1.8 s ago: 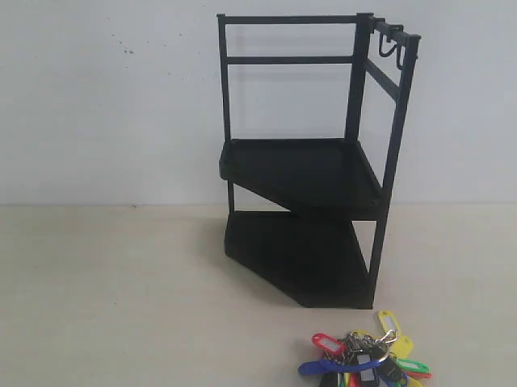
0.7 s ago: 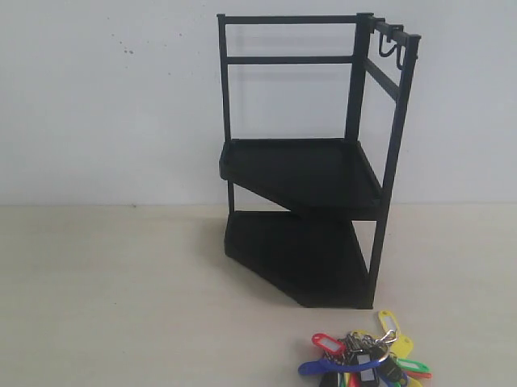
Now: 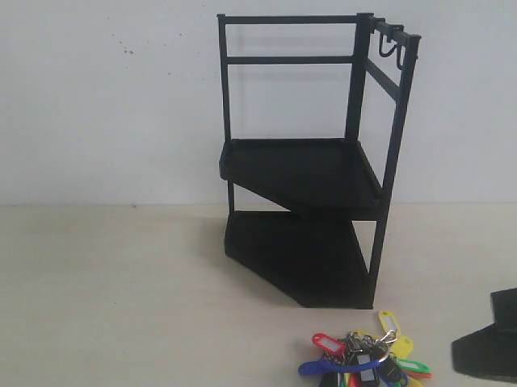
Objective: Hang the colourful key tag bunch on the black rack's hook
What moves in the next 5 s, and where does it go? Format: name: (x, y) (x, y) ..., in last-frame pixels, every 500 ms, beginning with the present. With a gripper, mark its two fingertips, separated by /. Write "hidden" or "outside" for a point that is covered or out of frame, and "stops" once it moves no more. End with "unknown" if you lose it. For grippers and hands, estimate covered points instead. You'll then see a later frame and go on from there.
colourful key tag bunch: (368, 360) (368, 360) (367, 360) (358, 353) (347, 346) (339, 341) (377, 329) (445, 303) (463, 283) (463, 263) (472, 180)
black robot gripper: (455, 363)/(453, 346) (358, 377)/(362, 363) (338, 375)/(342, 364) (333, 365)/(336, 355) (332, 353)/(334, 343) (337, 341)/(338, 332) (391, 327)/(389, 316) (466, 308)/(461, 293) (486, 286)/(486, 267) (485, 261)/(485, 242) (494, 181)/(489, 165)

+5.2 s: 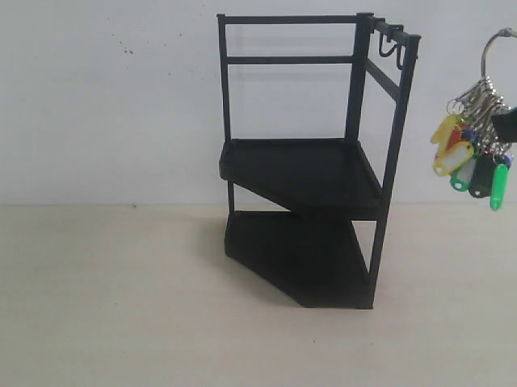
colourful key tag bunch: (478, 129) (460, 108) (427, 113) (398, 123) (394, 139) stops
black robot gripper: (497, 134)/(493, 119) (448, 114)/(445, 103) (407, 122)/(405, 113) (396, 122)/(393, 112) (391, 116)/(388, 105) (391, 115)/(389, 103) (422, 112)/(419, 99) (459, 107)/(456, 93) (482, 143)/(477, 128) outside outside

